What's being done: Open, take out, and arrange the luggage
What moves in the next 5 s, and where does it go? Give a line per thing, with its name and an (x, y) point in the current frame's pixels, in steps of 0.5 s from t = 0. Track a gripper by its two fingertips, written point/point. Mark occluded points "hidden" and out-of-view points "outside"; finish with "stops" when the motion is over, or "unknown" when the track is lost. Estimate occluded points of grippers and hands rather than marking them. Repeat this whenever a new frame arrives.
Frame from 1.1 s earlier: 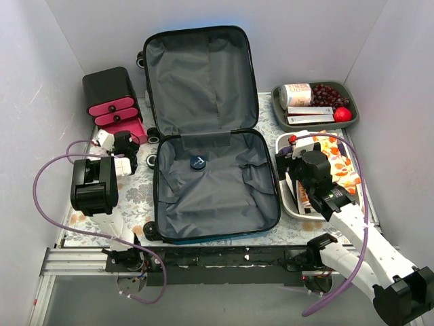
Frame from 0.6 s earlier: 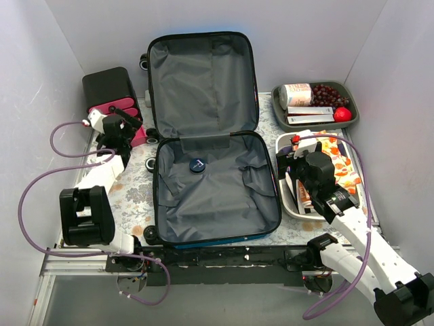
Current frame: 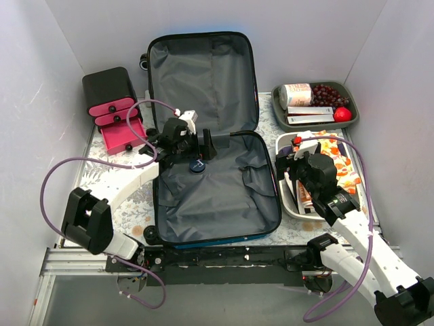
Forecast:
robot's left gripper: (194, 153)/(216, 152) (181, 170)/(204, 165) (188, 171)/(209, 164) (192, 165)/(206, 160) (175, 142)/(190, 135) (122, 134)/(130, 119) (116, 142)/(118, 127) (119, 145)/(120, 125) (120, 146)/(123, 129) (132, 156)/(134, 151) (131, 150)/(132, 144)

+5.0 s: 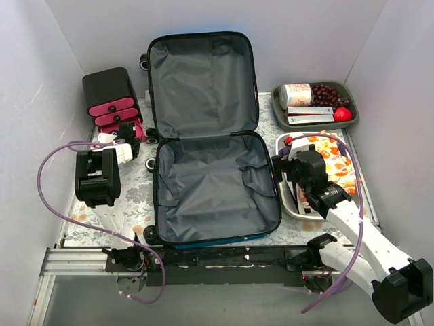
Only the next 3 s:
blue suitcase with grey lining: (210, 141) (210, 141) (210, 141) (210, 141) (211, 141) (212, 150) (213, 163)
robot's left gripper: (132, 150)/(133, 144) (129, 141)/(129, 134) (129, 136)/(130, 126) (129, 135)/(130, 121) (147, 142)/(152, 121) (146, 104)/(163, 89) (143, 116)/(162, 102)
robot's right gripper: (276, 166)/(299, 159) (276, 163)/(299, 156) (277, 164)/(300, 157) (278, 164)/(302, 157) (276, 161)/(300, 154) (267, 158)/(289, 151) (271, 155)/(294, 149)

